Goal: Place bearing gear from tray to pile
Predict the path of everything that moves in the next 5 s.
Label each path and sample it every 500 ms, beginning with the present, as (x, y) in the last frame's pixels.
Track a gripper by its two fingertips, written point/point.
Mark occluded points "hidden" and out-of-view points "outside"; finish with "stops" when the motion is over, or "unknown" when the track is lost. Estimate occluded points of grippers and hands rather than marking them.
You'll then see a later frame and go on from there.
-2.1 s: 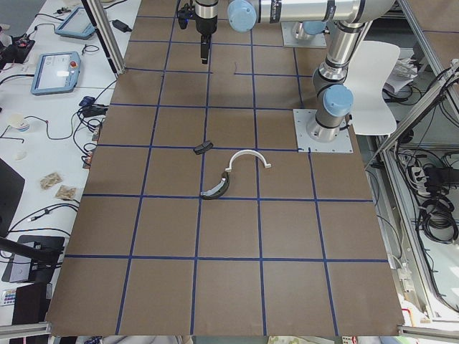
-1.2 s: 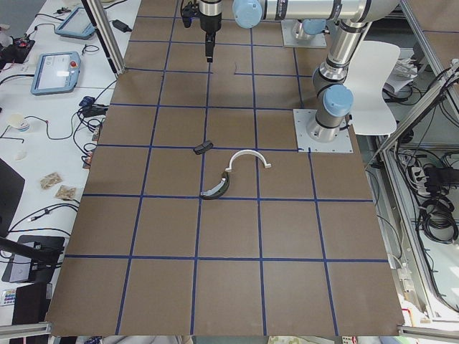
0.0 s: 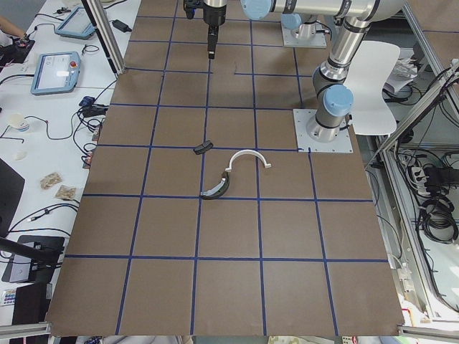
robot's left gripper: (211, 59)/(213, 46) (209, 59)/(211, 45) (207, 60)/(209, 47) (206, 61)/(208, 47) (205, 60)/(206, 46) (203, 58)/(204, 44) stops
robot's right gripper: outside outside outside outside outside outside outside outside (205, 30)/(206, 28) (216, 56)/(217, 54) (223, 71)/(224, 69)

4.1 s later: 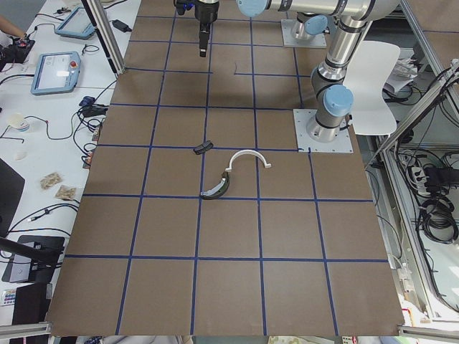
robot's left gripper: (203, 57)/(204, 43) (202, 56)/(203, 42) (202, 55)/(203, 42) (202, 56)/(204, 42) (213, 61)/(214, 47) (223, 61)/(222, 46) (227, 65)/(225, 53) (233, 78)/(231, 66) (230, 82)/(229, 71) (229, 82)/(229, 75) (227, 82)/(227, 76)
robot's right gripper: (208, 37)/(209, 35) (218, 60)/(219, 58) (225, 73)/(226, 71) (220, 74)/(223, 69) (207, 54)/(211, 47) (202, 27)/(202, 20) (210, 4)/outside outside outside outside outside

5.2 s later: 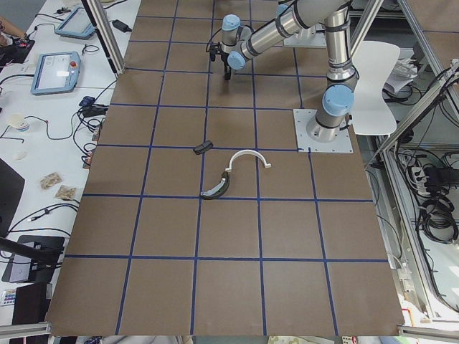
small black bearing gear: (226, 77) (225, 76) (219, 82) (214, 89) (215, 116) (215, 143) (217, 156) stops
robot's left gripper: (227, 82)/(227, 76) (225, 81)/(224, 77) (217, 83)/(216, 79) (214, 93)/(214, 89) (215, 119)/(215, 114) (216, 150)/(217, 145) (218, 158)/(219, 153) (216, 158)/(218, 143) (212, 132)/(213, 116) (211, 83)/(209, 68) (207, 60)/(206, 46)
robot's right gripper: outside outside outside outside outside outside (206, 5)/(204, 5) (199, 27)/(197, 26) (206, 58)/(206, 56) (222, 75)/(221, 73) (220, 76)/(218, 72)

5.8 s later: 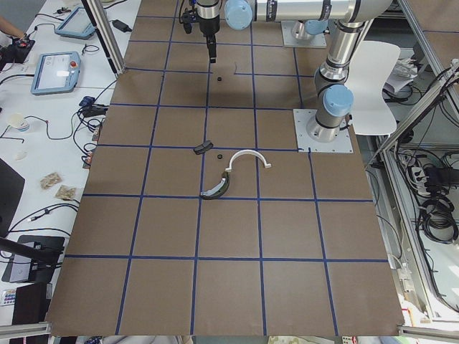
small black bearing gear: (219, 79) (219, 79) (219, 79) (219, 79) (219, 79) (219, 79) (217, 76) (213, 76) (207, 83) (208, 119) (208, 151)
robot's left gripper: (213, 63)/(211, 49) (216, 64)/(213, 52) (218, 78)/(216, 66) (220, 84)/(218, 73) (219, 85)/(218, 75) (220, 85)/(219, 77) (218, 81)/(218, 78) (214, 75)/(214, 72) (208, 86)/(208, 82) (206, 121)/(207, 117) (209, 157)/(210, 152)
robot's right gripper: (205, 38)/(207, 33) (208, 14)/(211, 8) (215, 2)/outside outside outside outside stops

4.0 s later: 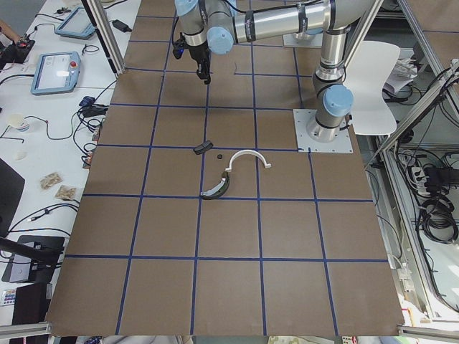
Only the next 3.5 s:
small black bearing gear: (207, 82) (208, 117) (208, 151) (211, 156) (214, 160) (217, 165) stops
robot's left gripper: (208, 85)/(209, 81) (206, 120)/(207, 115) (208, 156)/(210, 152) (214, 163)/(215, 159) (213, 165)/(216, 151) (208, 140)/(210, 123) (216, 84)/(213, 68) (221, 60)/(219, 47)

